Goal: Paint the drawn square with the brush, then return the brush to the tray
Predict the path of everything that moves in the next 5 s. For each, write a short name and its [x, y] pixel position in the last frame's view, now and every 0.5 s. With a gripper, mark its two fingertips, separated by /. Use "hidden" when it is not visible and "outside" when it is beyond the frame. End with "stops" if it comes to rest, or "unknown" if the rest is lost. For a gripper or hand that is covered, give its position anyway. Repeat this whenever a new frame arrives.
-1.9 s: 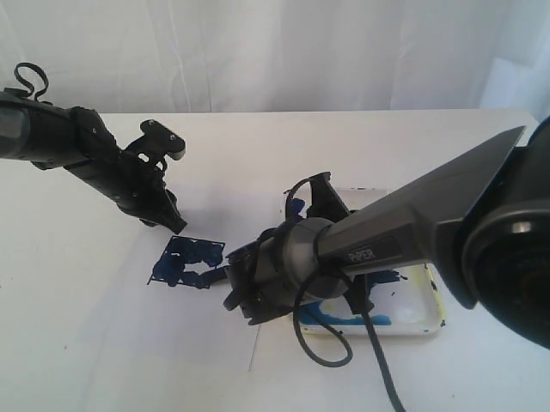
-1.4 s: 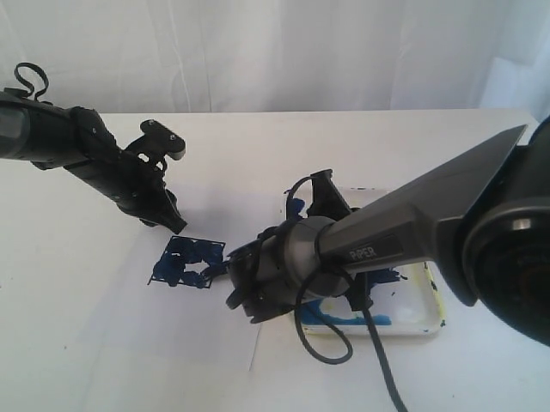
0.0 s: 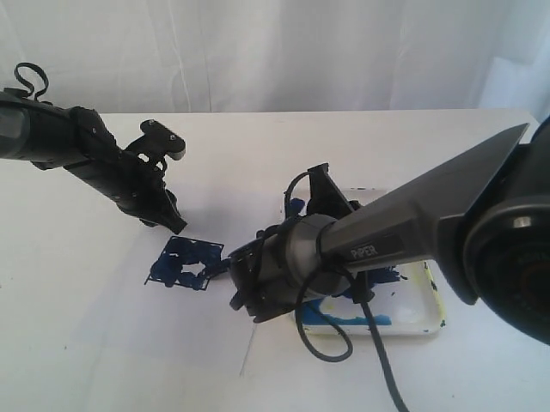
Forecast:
black paintbrush: [297, 241] [292, 235] [297, 226] [294, 217] [291, 207] [293, 196] [293, 196] [294, 196] [295, 193] [295, 194] [293, 199]
white paper with drawn square: [188, 270] [179, 273] [179, 273] [181, 272] [182, 272] [185, 271] [194, 268] [203, 265] [209, 263] stops
robot's right gripper: [395, 203]/[393, 194] [381, 200]/[379, 191] [375, 188]/[372, 179] [357, 171]/[352, 164] [372, 159]/[368, 151] [359, 153]/[355, 145] [348, 167]/[344, 160] [370, 161]/[366, 153] [371, 142]/[367, 134] [374, 154]/[371, 147] [368, 154]/[365, 147]

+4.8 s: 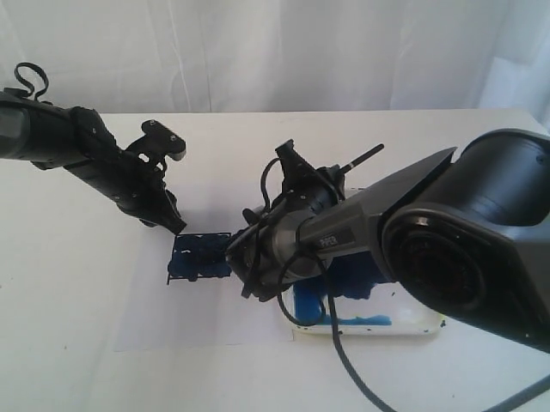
black paintbrush: [292, 202] [294, 196] [296, 190] [295, 190] [295, 190] [315, 192] [365, 195] [411, 199] [440, 209] [438, 213] [436, 218]
robot's right gripper: [371, 158]/[368, 150] [367, 143]/[363, 136] [377, 141]/[373, 134] [379, 137]/[375, 130] [375, 146]/[372, 139] [385, 136]/[382, 127] [428, 139]/[425, 130] [526, 183]/[525, 174] [538, 197]/[536, 187] [537, 205]/[534, 192] [537, 210]/[533, 183]

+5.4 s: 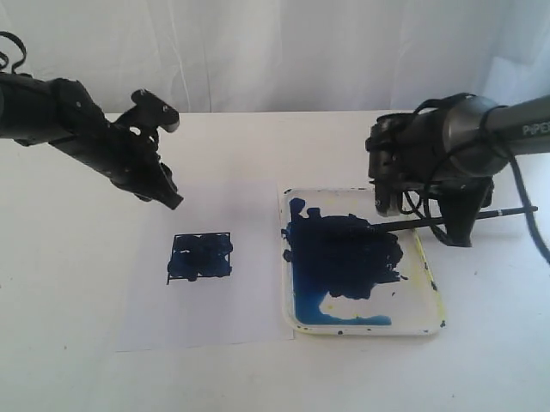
robot's left gripper: [159, 183]/[178, 196] [117, 185]/[120, 185] outside outside outside outside outside outside stops
robot's right gripper: [524, 187]/[527, 165] [446, 215]/[446, 215] [514, 230]/[514, 230] outside outside outside outside outside outside stops

